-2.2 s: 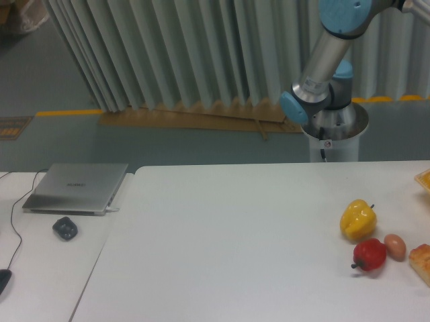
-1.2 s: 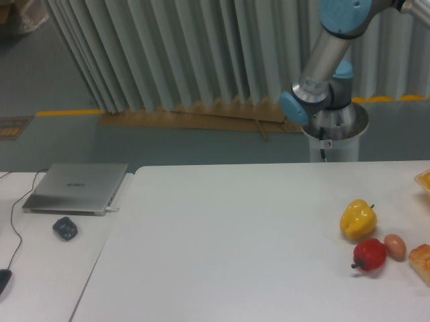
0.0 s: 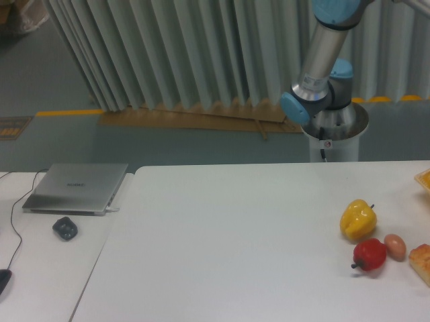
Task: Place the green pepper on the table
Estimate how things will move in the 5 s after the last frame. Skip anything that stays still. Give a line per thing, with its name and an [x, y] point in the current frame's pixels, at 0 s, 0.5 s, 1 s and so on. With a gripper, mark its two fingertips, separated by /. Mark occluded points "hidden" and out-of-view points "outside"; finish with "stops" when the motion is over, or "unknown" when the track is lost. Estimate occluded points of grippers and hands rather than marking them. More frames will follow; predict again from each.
green bell pepper: hidden hidden [429, 187] [414, 193] [395, 202] [388, 216] [391, 236] [403, 260] [410, 270] [411, 275] [409, 278]
gripper: outside outside outside [417, 202]/[417, 195] [391, 209]/[389, 201] [389, 221]/[386, 213] [392, 243]/[389, 235] [408, 269]/[404, 261] [415, 278]/[412, 270] [419, 283]/[415, 274] [417, 291]/[407, 267]

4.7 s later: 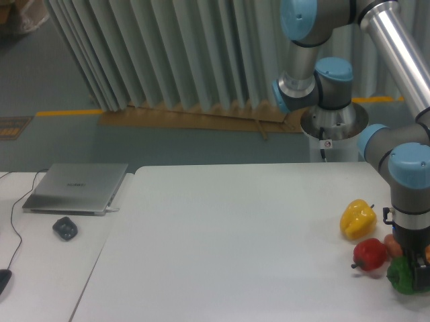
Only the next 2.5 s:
gripper: [419, 285]/[413, 271] [419, 295]/[406, 262] [418, 295]/[406, 262] [418, 282]/[405, 251] [413, 249]/[399, 220] [388, 213]/[378, 184]

